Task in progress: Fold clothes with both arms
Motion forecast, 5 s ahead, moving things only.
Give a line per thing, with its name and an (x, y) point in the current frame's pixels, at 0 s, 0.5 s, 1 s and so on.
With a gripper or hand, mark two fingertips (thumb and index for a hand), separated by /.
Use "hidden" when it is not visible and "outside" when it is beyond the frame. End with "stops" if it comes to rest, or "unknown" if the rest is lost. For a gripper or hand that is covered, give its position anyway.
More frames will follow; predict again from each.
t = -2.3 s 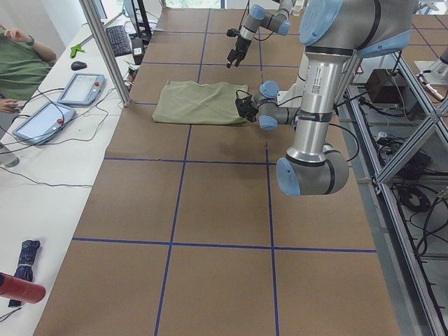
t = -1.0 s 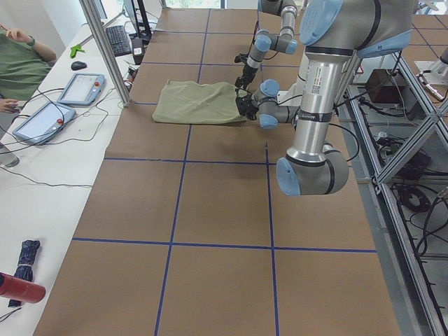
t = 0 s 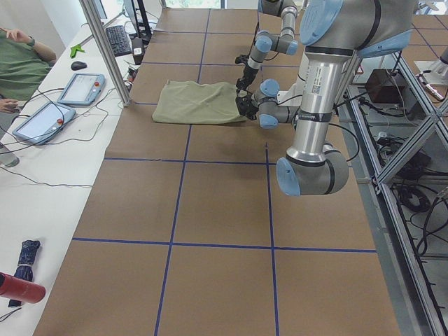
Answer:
olive green garment: (201, 103) (201, 103) (208, 102) (216, 101) (222, 101) (220, 103) (218, 105) (216, 106) (213, 106) stops
robot's left gripper: (244, 115)/(244, 114) (244, 114)/(244, 114) (245, 113)/(244, 112) (249, 99)/(248, 98) (260, 81)/(260, 80) (247, 89)/(247, 89) (227, 101)/(227, 100) (211, 107)/(211, 107) (201, 112)/(200, 111) (196, 115)/(195, 114) (194, 114)/(194, 113)
robot's right gripper: (238, 93)/(243, 91) (238, 93)/(242, 91) (240, 93)/(240, 93) (242, 81)/(242, 80) (251, 61)/(251, 61) (241, 66)/(241, 66) (226, 76)/(226, 75) (216, 81)/(217, 81) (208, 85)/(208, 84) (202, 88)/(203, 87) (201, 89)/(203, 88)

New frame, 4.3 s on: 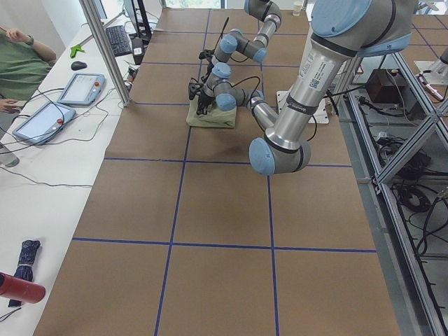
robot's left gripper: (197, 114)/(197, 114) (195, 114)/(195, 114) (192, 115)/(193, 109) (183, 116)/(187, 103) stops
robot's right gripper: (204, 87)/(204, 87) (202, 88)/(202, 88) (200, 89)/(204, 86) (206, 90)/(213, 83) (213, 98)/(218, 88) (197, 93)/(203, 83) (178, 77)/(184, 67) (176, 82)/(183, 73) (187, 93)/(194, 86) (193, 96)/(198, 91) (194, 94)/(195, 92)

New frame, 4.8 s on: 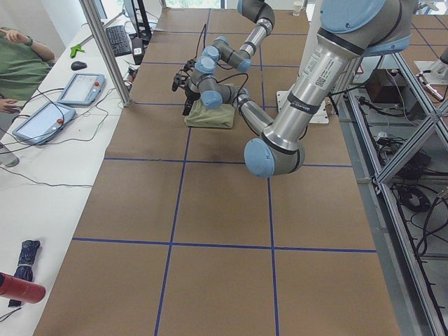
robot's left gripper: (184, 115)/(188, 101) (184, 115)/(188, 102) (185, 117)/(189, 104) (186, 118)/(190, 105) (190, 122)/(191, 109) (190, 120)/(189, 109) (192, 120)/(191, 112) (194, 119)/(193, 115) (188, 120)/(188, 120) (186, 121)/(186, 119) (179, 120)/(183, 109)
robot's right gripper: (193, 95)/(197, 92) (193, 91)/(193, 91) (192, 87)/(192, 86) (187, 86)/(191, 79) (185, 73)/(189, 63) (186, 70)/(189, 60) stops

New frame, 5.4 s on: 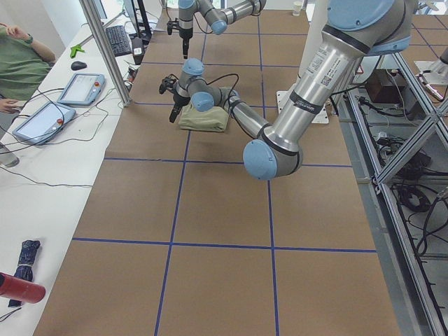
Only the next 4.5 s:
human hand on the left: (18, 101)/(22, 108) (27, 76)/(32, 81) (36, 51)/(42, 54) (37, 32)/(42, 32) (9, 30)/(9, 27) (6, 29)/(4, 26) stops
robot's left gripper: (172, 122)/(179, 110) (149, 137)/(163, 127) (133, 174)/(152, 161) (145, 203)/(162, 185) (161, 220)/(175, 199) (171, 228)/(182, 205) (182, 233)/(191, 209) (181, 228)/(190, 204) (180, 222)/(190, 199) (185, 227)/(194, 204)
robot's right gripper: (186, 59)/(187, 50) (193, 30)/(191, 22) (204, 12)/(203, 5) (221, 8)/(220, 2) (228, 7)/(227, 1) stops

